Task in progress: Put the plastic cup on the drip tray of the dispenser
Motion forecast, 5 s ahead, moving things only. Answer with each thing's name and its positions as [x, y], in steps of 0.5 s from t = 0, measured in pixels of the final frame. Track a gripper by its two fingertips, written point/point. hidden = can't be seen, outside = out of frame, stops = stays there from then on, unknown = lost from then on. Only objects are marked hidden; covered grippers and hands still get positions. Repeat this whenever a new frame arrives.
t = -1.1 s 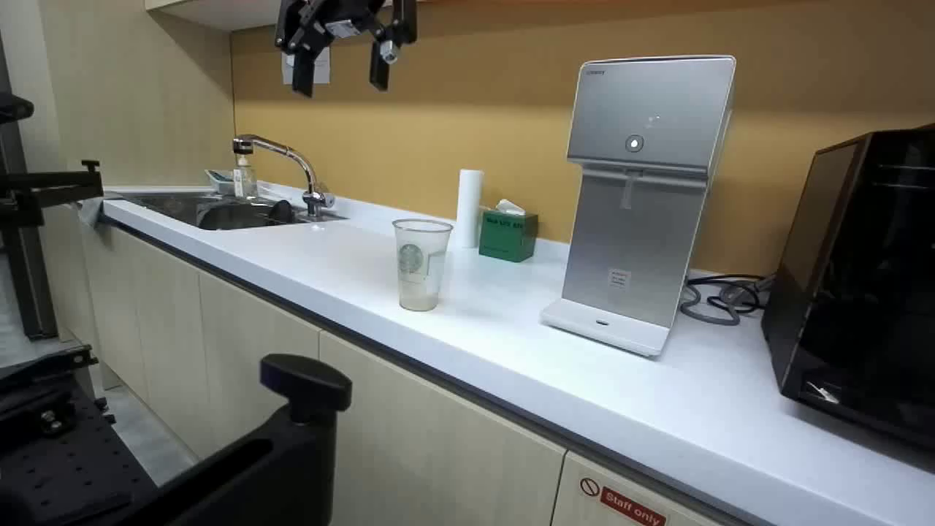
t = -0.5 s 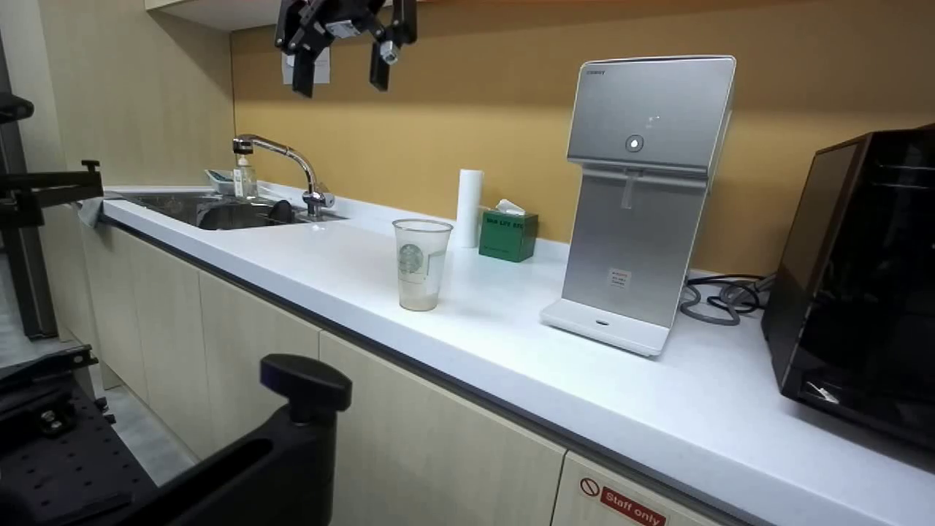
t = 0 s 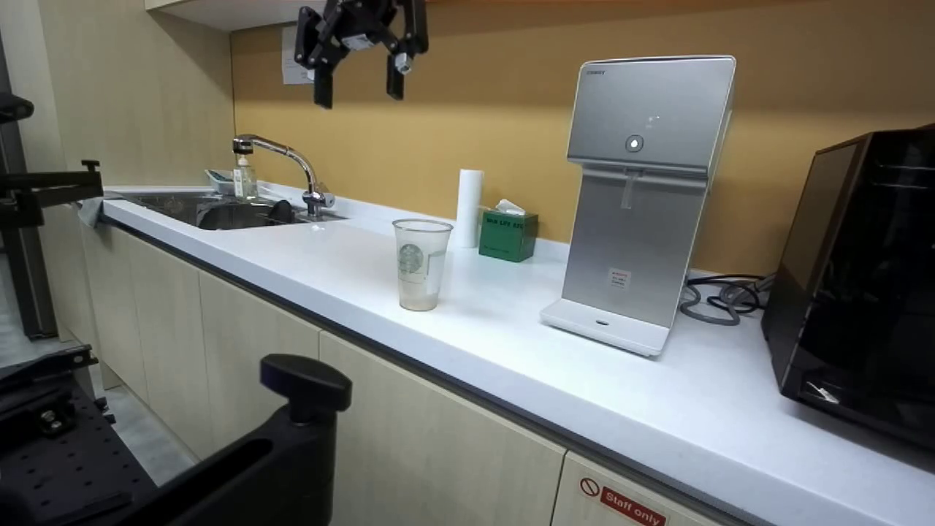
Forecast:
clear plastic cup: [421, 264] [421, 264] [421, 264] [421, 264] [421, 264] [421, 264] [427, 261] [447, 256] [473, 255] [499, 254] [534, 253]
gripper: [392, 96]/[326, 105] [433, 141]/[387, 152] [447, 189]/[410, 193] [440, 216]/[407, 215] [439, 232]/[408, 227] [440, 241]/[419, 236] [438, 238]/[433, 236] [463, 208]/[462, 208] [469, 185]/[468, 184] [504, 205]/[503, 204] [541, 228]/[541, 227]

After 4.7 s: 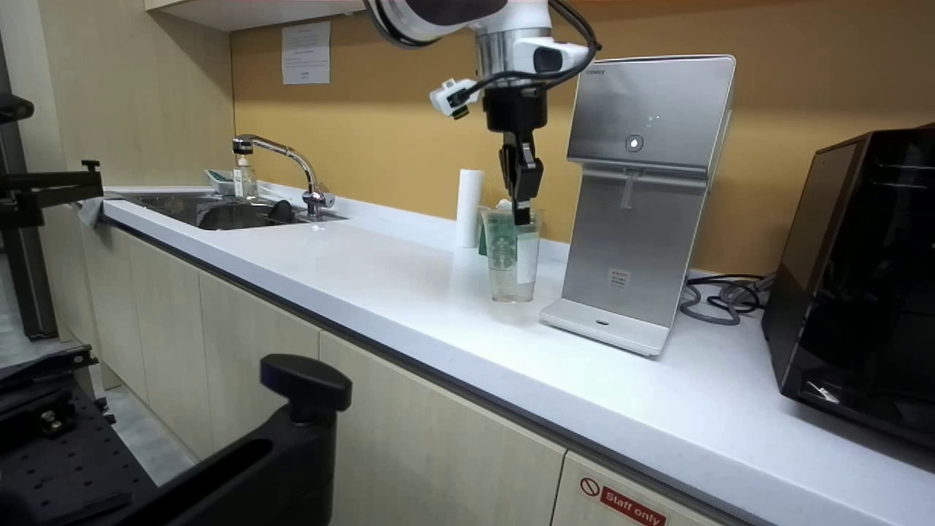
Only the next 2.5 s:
clear plastic cup: [511, 254] [553, 251] [586, 250] [591, 260] [597, 270] [602, 279]
gripper: [523, 224]/[522, 223] [561, 224]/[561, 222] [594, 223]/[594, 222] [605, 238]/[605, 237] [606, 248]/[606, 247] [604, 257]/[606, 245]

